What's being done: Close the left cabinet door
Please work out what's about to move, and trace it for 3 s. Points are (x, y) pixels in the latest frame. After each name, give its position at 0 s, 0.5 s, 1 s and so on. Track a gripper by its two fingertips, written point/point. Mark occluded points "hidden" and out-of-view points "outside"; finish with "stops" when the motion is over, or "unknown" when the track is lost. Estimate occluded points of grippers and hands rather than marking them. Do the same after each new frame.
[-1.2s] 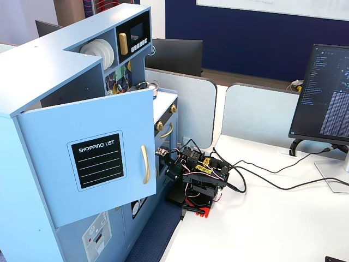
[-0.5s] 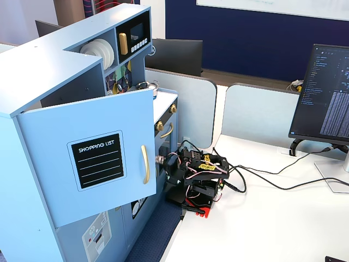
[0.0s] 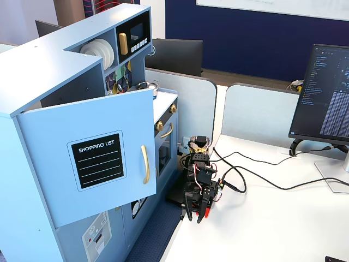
blue cabinet door with shopping list: (95, 156) (94, 155) (93, 153) (84, 149) (70, 142) stops
black robot gripper: (190, 221)/(198, 223) (166, 218)/(174, 220) (143, 216)/(150, 218) (119, 199)/(125, 203) (96, 172)/(98, 180) (125, 176)/(126, 181) (161, 180)/(162, 182)

